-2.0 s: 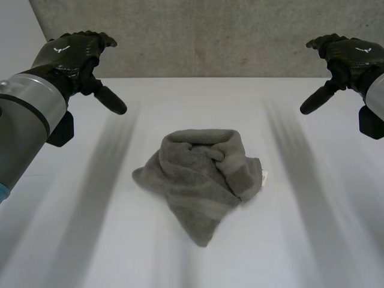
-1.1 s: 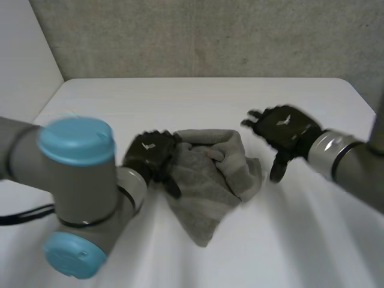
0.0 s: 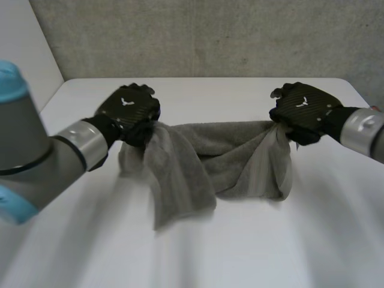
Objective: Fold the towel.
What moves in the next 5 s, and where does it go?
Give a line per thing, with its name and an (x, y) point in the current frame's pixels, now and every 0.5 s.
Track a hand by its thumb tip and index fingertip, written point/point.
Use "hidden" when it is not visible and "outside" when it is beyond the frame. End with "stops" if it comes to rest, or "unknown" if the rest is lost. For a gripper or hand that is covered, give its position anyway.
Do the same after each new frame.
gray towel: (204, 164) (208, 164) (208, 164) (207, 161) (207, 172) (208, 125) (208, 110) (206, 122) (204, 145) (201, 167) (201, 172)
left hand: (144, 139)/(156, 118) (128, 146)/(146, 97) (182, 214)/(196, 151) (193, 201)/(202, 162) (158, 179)/(166, 151) (106, 88)/(112, 69) (107, 86)/(112, 65) (116, 114)/(123, 87) (125, 152)/(138, 117) (134, 189)/(152, 147) (142, 200)/(157, 168)
right hand: (288, 135)/(272, 116) (314, 125)/(298, 67) (282, 203)/(248, 152) (282, 183)/(258, 149) (290, 176)/(271, 155) (297, 97)/(284, 80) (292, 89)/(279, 68) (295, 111)/(281, 78) (303, 141)/(291, 93) (311, 172)/(301, 108) (297, 212)/(283, 151)

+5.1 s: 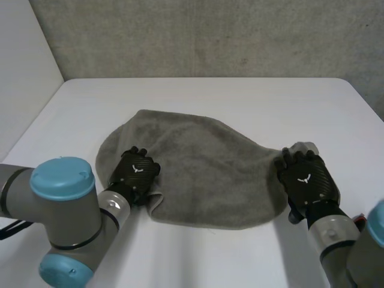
gray towel: (201, 172) (213, 124) (204, 149) (203, 153) (201, 152) (200, 153) (197, 162) (195, 169) (196, 171) stops
left hand: (144, 201)/(157, 172) (112, 137)/(118, 119) (135, 172)/(139, 148) (128, 172)/(137, 147) (126, 173)/(133, 150) (119, 173)/(126, 151) (116, 177)/(124, 156) (116, 178)/(124, 157) (118, 174)/(128, 154) (120, 171)/(130, 151) (115, 177)/(126, 155)
right hand: (293, 220)/(278, 161) (300, 109)/(290, 79) (281, 173)/(266, 120) (287, 186)/(273, 136) (289, 171)/(274, 141) (293, 169)/(279, 138) (299, 169)/(285, 147) (300, 174)/(285, 155) (294, 184)/(278, 164) (285, 192)/(270, 172) (281, 189)/(269, 174)

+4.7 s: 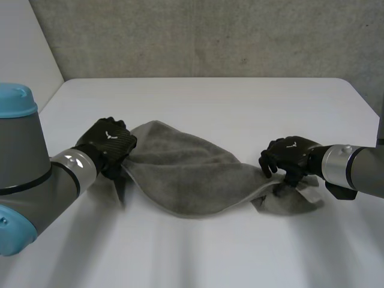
gray towel: (197, 173) (197, 173) (219, 117) (213, 131) (207, 146) (204, 154) (204, 153) (205, 152) (204, 154) (202, 156) (201, 158)
left hand: (119, 173)/(130, 152) (113, 179)/(124, 157) (109, 75)/(114, 54) (115, 121)/(123, 100) (121, 168)/(132, 146) (125, 197)/(136, 173) (124, 200)/(133, 170) (124, 203)/(130, 167) (121, 206)/(127, 176) (118, 208)/(125, 187) (122, 215)/(130, 194)
right hand: (278, 192)/(268, 175) (284, 187)/(271, 174) (296, 51)/(287, 25) (300, 95)/(289, 72) (304, 139)/(291, 118) (310, 163)/(298, 145) (319, 158)/(311, 143) (327, 152)/(324, 141) stops

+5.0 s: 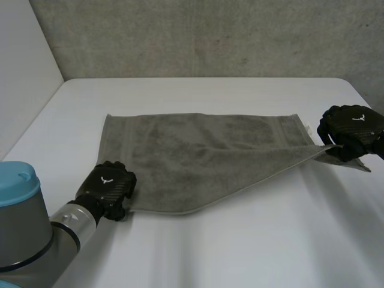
gray towel: (201, 158) (201, 157) (220, 149) (219, 165) (219, 174) (221, 161) (224, 161) (221, 164) (221, 164) (244, 165) (252, 166)
left hand: (122, 215)/(130, 194) (123, 212)/(129, 194) (103, 178)/(107, 159) (110, 171)/(117, 154) (116, 158)/(126, 142) (122, 134)/(133, 115) (129, 138)/(141, 112) (124, 134)/(143, 80) (125, 181)/(143, 125) (117, 177)/(131, 122) (119, 169)/(131, 113)
right hand: (328, 151)/(326, 141) (328, 151)/(326, 141) (349, 164)/(346, 154) (327, 163)/(321, 151) (311, 157)/(302, 143) (313, 139)/(307, 123) (316, 137)/(309, 114) (323, 142)/(306, 88) (335, 206)/(310, 160) (367, 182)/(351, 154) (324, 136)/(312, 116)

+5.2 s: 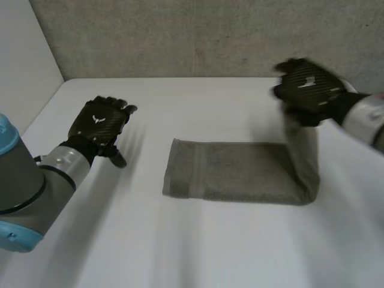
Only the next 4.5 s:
gray towel: (252, 167) (234, 172) (234, 172) (234, 172) (251, 171) (217, 175) (220, 177) stops
left hand: (122, 165)/(135, 108) (134, 157)/(143, 98) (165, 185)/(180, 129) (196, 214)/(217, 160) (166, 194)/(181, 142) (158, 174)/(172, 115) (181, 172)/(197, 112) (199, 192)/(210, 137) (191, 196)/(200, 143) (182, 180)/(195, 124)
right hand: (287, 112)/(275, 92) (209, 192)/(172, 147) (253, 196)/(231, 162) (297, 200)/(289, 178) (321, 161)/(317, 147) (208, 195)/(186, 172) (248, 172)/(233, 115) (253, 186)/(239, 131) (256, 179)/(243, 127) (268, 157)/(255, 101)

